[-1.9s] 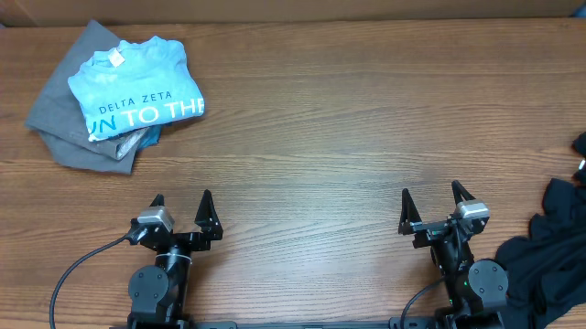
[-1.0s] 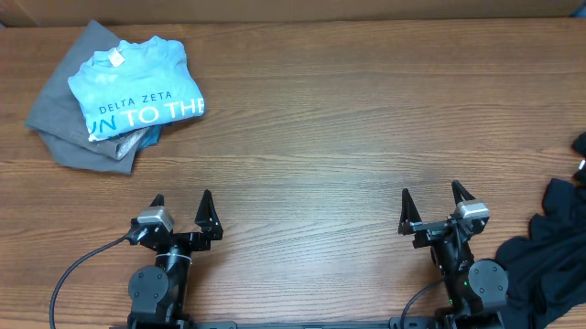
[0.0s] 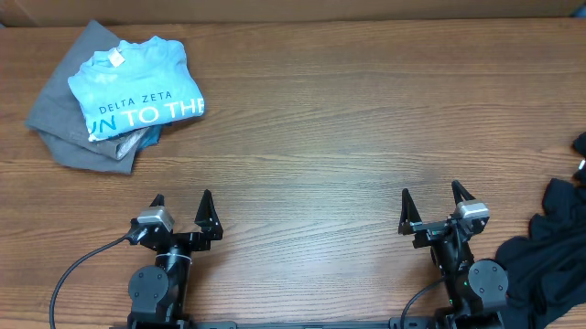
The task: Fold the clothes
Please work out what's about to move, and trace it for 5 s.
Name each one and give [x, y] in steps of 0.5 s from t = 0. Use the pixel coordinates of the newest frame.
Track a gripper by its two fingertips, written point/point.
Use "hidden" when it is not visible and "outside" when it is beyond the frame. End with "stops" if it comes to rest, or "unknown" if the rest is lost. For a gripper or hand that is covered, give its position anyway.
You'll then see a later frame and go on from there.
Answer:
robot's left gripper: [161, 197]/[204, 190] [161, 197]/[204, 190] [161, 197]/[204, 190] [161, 197]/[204, 190] [161, 197]/[204, 190] [161, 197]/[204, 190] [163, 197]/[205, 190] [175, 196]/[215, 193] [150, 189]/[198, 181] [152, 161]/[203, 146] [164, 163]/[213, 148]
robot's right gripper: [405, 191]/[452, 184] [405, 191]/[452, 184] [405, 191]/[452, 184] [405, 191]/[452, 184] [405, 191]/[452, 184] [405, 191]/[452, 184] [403, 192]/[450, 183] [390, 199]/[430, 185] [388, 191]/[425, 183] [381, 133]/[423, 135] [492, 123]/[526, 153]

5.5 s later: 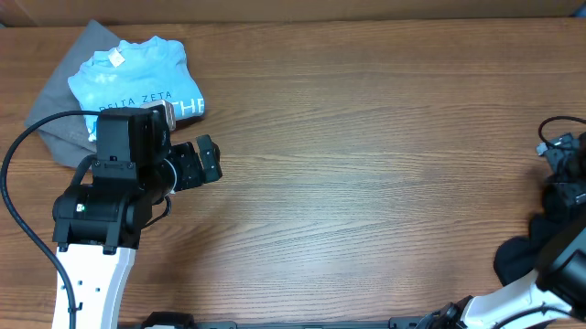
black T-shirt: [560, 256] [560, 256] [560, 256] [560, 256] [542, 229] [524, 202] [506, 175] [419, 147] [385, 135] stops
robot's left gripper: [164, 163]/[213, 148] [165, 164]/[213, 150] [164, 169]/[213, 154] [164, 170]/[213, 156] [164, 165]/[213, 151] [164, 163]/[213, 150] [164, 161]/[213, 148] [165, 157]/[214, 144] [229, 144]/[274, 144] [236, 150]/[271, 152] [242, 157]/[252, 158]
robot's right gripper: [544, 159]/[565, 195] [553, 182]/[567, 202] [523, 173]/[523, 173] [449, 113]/[473, 130] [564, 173]/[580, 201] [548, 196]/[549, 197] [433, 104]/[434, 104] [318, 110]/[354, 113] [441, 75]/[480, 94] [448, 91]/[489, 114] [447, 95]/[488, 118]

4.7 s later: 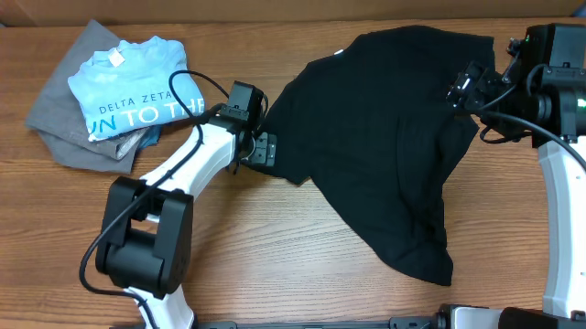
black T-shirt: [385, 135] [380, 138] [357, 149] [354, 157] [350, 162] [346, 164] [348, 165] [354, 167] [360, 168] [366, 167] [369, 167]
robot's left gripper: [231, 151]/[266, 153] [246, 164]/[246, 164] [230, 185]/[230, 185] [241, 215]/[241, 216] [236, 232]/[237, 232] [234, 237]/[234, 237] [233, 234]/[235, 234] [214, 228]/[232, 228] [221, 219]/[239, 219] [229, 203]/[250, 204] [240, 146]/[277, 149]
robot's right gripper: [448, 91]/[489, 114] [442, 110]/[481, 132] [403, 140]/[427, 148] [373, 143]/[398, 150] [370, 142]/[392, 148] [361, 150]/[380, 151] [384, 153]/[384, 153] [448, 149]/[448, 149] [544, 110]/[555, 119] [532, 123]/[552, 143] [462, 144]/[485, 158]

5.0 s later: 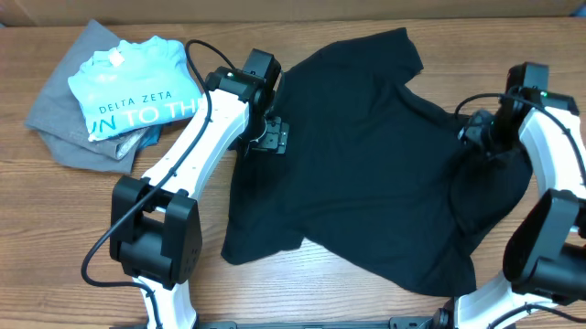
black T-shirt: [369, 167] [369, 167] [372, 169] [374, 169] [373, 169] [374, 172] [380, 172] [360, 168] [333, 164] [313, 160] [327, 157]
robot's left gripper: [240, 146]/[277, 149] [241, 144]/[278, 147] [240, 144]/[278, 147] [241, 140]/[280, 144] [254, 125]/[279, 127] [254, 107]/[290, 115] [263, 127]/[287, 134] [233, 139]/[233, 139] [193, 117]/[211, 111] [198, 119]/[217, 112] [202, 121]/[221, 115]
robot's right gripper: [462, 144]/[485, 158] [452, 170]/[464, 179] [522, 171]/[526, 174] [531, 169]/[545, 192] [498, 139]/[504, 145] [520, 192]/[521, 193] [537, 164]/[545, 179] [525, 137]/[536, 154] [468, 127]/[484, 139] [453, 125]/[458, 129] [516, 90]/[525, 101]

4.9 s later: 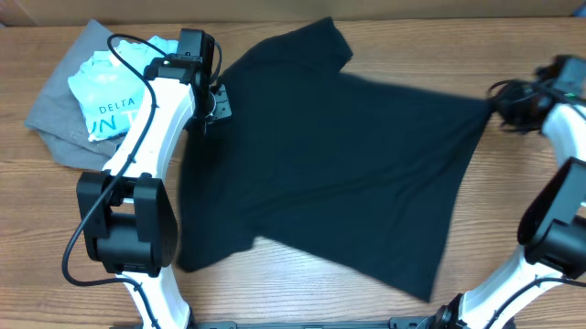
black T-shirt: [320, 157] [353, 154] [353, 154] [353, 155] [353, 155] [376, 162] [376, 162] [376, 162] [346, 167] [323, 170] [323, 170]
robot's left gripper: [202, 121]/[221, 115] [201, 120]/[222, 115] [193, 119]/[218, 114] [167, 132]/[197, 125] [155, 131]/[192, 123] [154, 132]/[194, 124] [221, 164]/[245, 165] [239, 171]/[249, 173] [222, 180]/[222, 180] [182, 186]/[193, 181] [188, 196]/[212, 188]
robot's right gripper: [498, 103]/[499, 104] [519, 130]/[535, 154] [506, 150]/[523, 173] [473, 196]/[492, 219] [461, 248]/[464, 252] [521, 224]/[531, 244] [498, 184]/[509, 204] [459, 165]/[473, 181] [454, 164]/[469, 180] [449, 192]/[468, 211] [444, 189]/[462, 209]

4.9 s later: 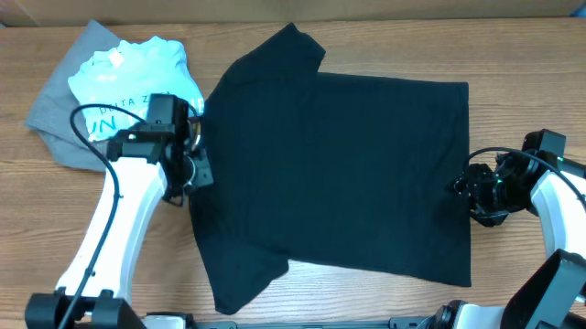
robot's left gripper: [183, 184]/[207, 177] [217, 264]/[241, 255] [239, 275]/[240, 274] [237, 234]/[237, 234] [230, 227]/[232, 227] [230, 223]/[233, 222] [227, 225]/[230, 224] [216, 223]/[219, 222] [216, 219]/[222, 218] stops
robot's right gripper: [445, 189]/[462, 209] [444, 188]/[462, 208] [444, 187]/[462, 208] [462, 202]/[479, 228] [446, 245]/[457, 265] [441, 259]/[445, 269] [446, 259]/[446, 259] [453, 244]/[460, 257] [441, 262]/[448, 280] [442, 266]/[445, 276] [442, 269]/[442, 269]

